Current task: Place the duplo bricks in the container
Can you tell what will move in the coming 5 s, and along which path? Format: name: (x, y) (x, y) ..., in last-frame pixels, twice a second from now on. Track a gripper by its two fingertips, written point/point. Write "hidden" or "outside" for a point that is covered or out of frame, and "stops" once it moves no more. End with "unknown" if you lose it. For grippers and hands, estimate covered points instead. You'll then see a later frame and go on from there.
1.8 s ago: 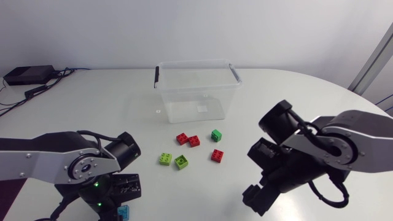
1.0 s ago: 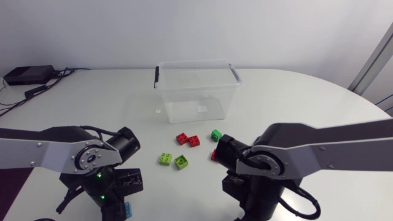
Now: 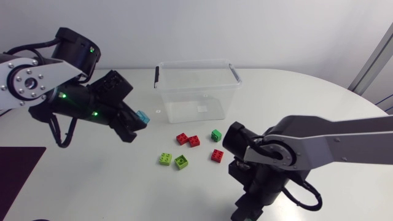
light blue duplo brick: (142, 118) (164, 88) (182, 86) (196, 103) stops
green duplo brick: hidden (243, 154) (238, 128) (230, 85) (224, 76) (220, 95) (219, 109) stops
lime duplo brick: (165, 159) (165, 159) (165, 159) (165, 159) (165, 159) hidden hidden hidden (166, 101) (170, 82) (174, 77)
robot's left gripper: (139, 125)/(145, 133) (161, 83)/(169, 88) (170, 76)/(180, 82) (150, 63)/(169, 72) (143, 134)/(158, 150) (149, 154)/(164, 169) (157, 157)/(171, 169) (162, 160)/(169, 165) (158, 121)/(166, 126) (162, 77)/(171, 81) (171, 82)/(179, 85)
robot's right gripper: (247, 217)/(254, 209) (242, 175)/(250, 169) (234, 124)/(242, 121) (226, 85)/(235, 82) (220, 75)/(228, 73) (218, 72)/(240, 66) (228, 90)/(255, 80) (217, 147)/(240, 131) (213, 167)/(229, 150) (213, 169)/(227, 154) (213, 163)/(219, 156)

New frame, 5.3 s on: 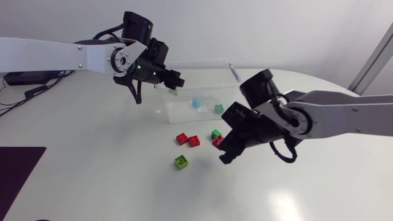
lime duplo brick: (173, 91) (184, 105) (184, 103) stops
red duplo brick: (219, 142) (223, 99) (221, 76) (214, 82) (205, 100) (203, 104) stops
lime duplo brick: (181, 162) (181, 162) (181, 162) (181, 162) (182, 162) (178, 133) (173, 98) (168, 62) hidden (175, 103) (176, 103)
green duplo brick: (216, 136) (216, 136) (216, 136) (216, 136) (216, 136) (216, 135) (215, 135) (214, 135) (226, 110) (225, 76) hidden
robot's left gripper: (167, 80)/(179, 85) (162, 85)/(181, 97) (167, 130)/(181, 149) (170, 152)/(181, 171) (176, 164)/(182, 178) (180, 163)/(184, 170) (170, 118)/(176, 124) (165, 69)/(173, 73) (175, 74)/(184, 79) (160, 73)/(180, 84) (158, 113)/(174, 131)
robot's right gripper: (219, 149)/(225, 143) (225, 98)/(233, 93) (220, 76)/(228, 72) (219, 81)/(233, 76) (225, 92)/(248, 83) (215, 132)/(235, 122) (212, 143)/(227, 134) (214, 140)/(218, 137) (224, 117)/(230, 114) (223, 77)/(228, 75) (217, 76)/(223, 74)

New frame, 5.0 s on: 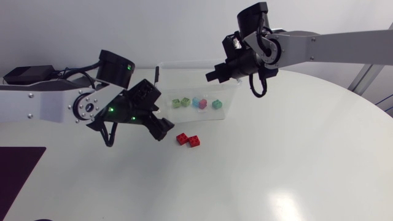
red duplo brick: (182, 139) (182, 139) (182, 139) (181, 134) (172, 113) (160, 85) (155, 68) (157, 63) (173, 73) (184, 107) (186, 114)
red duplo brick: (194, 141) (194, 141) (194, 141) (194, 141) (194, 141) (194, 141) (194, 141) (195, 141) (197, 135) (211, 103) hidden
robot's left gripper: (158, 113)/(174, 131) (166, 133)/(178, 151) (173, 132)/(184, 149) (178, 138)/(182, 145) (167, 116)/(171, 122) (154, 84)/(161, 88) (149, 75)/(156, 79) (153, 64)/(160, 68) (168, 71)/(174, 74) (157, 66)/(175, 73) (124, 80)/(146, 90)
robot's right gripper: (217, 76)/(223, 74) (214, 77)/(231, 72) (218, 93)/(241, 86) (203, 134)/(225, 123) (191, 142)/(210, 132) (189, 143)/(207, 134) (191, 143)/(208, 135) (190, 145)/(203, 138) (192, 146)/(199, 142) (205, 113)/(214, 110) (209, 64)/(218, 62)

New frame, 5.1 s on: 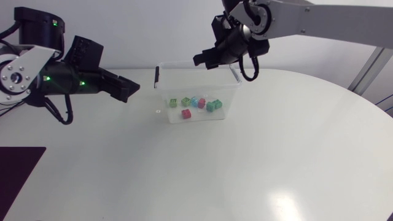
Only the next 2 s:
robot's left gripper: (119, 82)/(142, 93) (99, 87)/(126, 99) (77, 86)/(109, 99) (44, 85)/(82, 97) (26, 96)/(69, 108)
robot's right gripper: (208, 66)/(216, 64) (214, 73)/(235, 67) (262, 60)/(292, 54) (305, 72)/(343, 68) (329, 100)/(372, 97)

